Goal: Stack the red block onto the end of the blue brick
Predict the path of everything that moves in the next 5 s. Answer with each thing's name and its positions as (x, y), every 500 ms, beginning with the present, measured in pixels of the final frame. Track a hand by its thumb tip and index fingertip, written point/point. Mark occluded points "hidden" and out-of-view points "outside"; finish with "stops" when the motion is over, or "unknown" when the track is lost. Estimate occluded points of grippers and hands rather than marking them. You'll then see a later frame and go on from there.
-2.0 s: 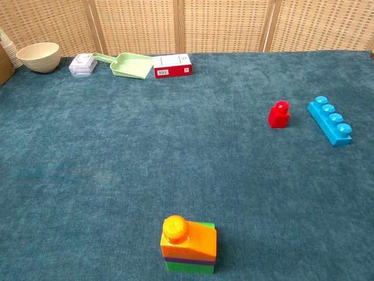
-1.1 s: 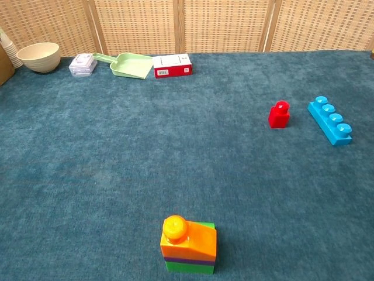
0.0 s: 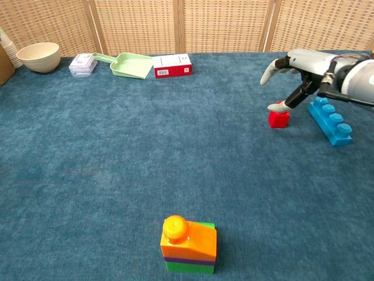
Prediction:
red block: (279, 115) (279, 115) (279, 115) (279, 115) (278, 115) (277, 112) (285, 100) (311, 104) (333, 112) (344, 116) (347, 117)
robot hand: (269, 108)/(262, 84) (273, 114)/(266, 92) (279, 121)/(272, 101) (279, 124)/(272, 106) (275, 122)/(271, 108) (273, 118)/(269, 105) (280, 107)/(276, 93) (308, 113)/(300, 98) (331, 121)/(321, 106) (343, 125)/(332, 111) (346, 126)/(335, 112)

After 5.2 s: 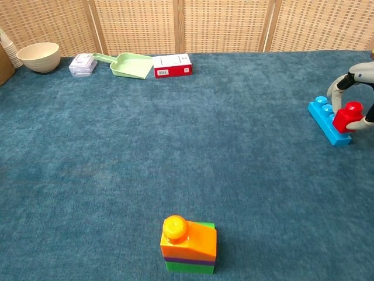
red block: (348, 118) (349, 119) (352, 120) (352, 122) (351, 124) (355, 122) (357, 122) (358, 123) (361, 126) stops
long blue brick: (330, 121) (330, 122) (331, 122) (332, 123) (332, 124) (333, 123) (334, 124) (335, 124) stops
robot hand: (347, 126)/(337, 113) (347, 127)/(337, 114) (350, 129)/(340, 115) (350, 131)/(341, 117) (348, 133)/(340, 119) (352, 131)/(344, 117) (354, 130)/(346, 116) (356, 131)/(348, 117) (359, 134)/(350, 120) stops

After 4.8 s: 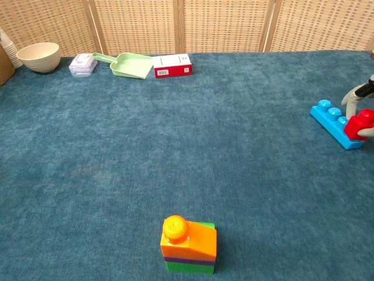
red block: (360, 125) (362, 125) (358, 128) (356, 129) stops
robot hand: (358, 133)/(349, 119) (361, 132)/(351, 119) (349, 129)/(336, 107) (324, 112)/(316, 88) (293, 103)/(290, 80) (283, 109)/(282, 85) (289, 118)/(289, 94) (291, 124)/(292, 99) (292, 122)/(294, 99) (292, 123)/(294, 100) (295, 109)/(296, 83)

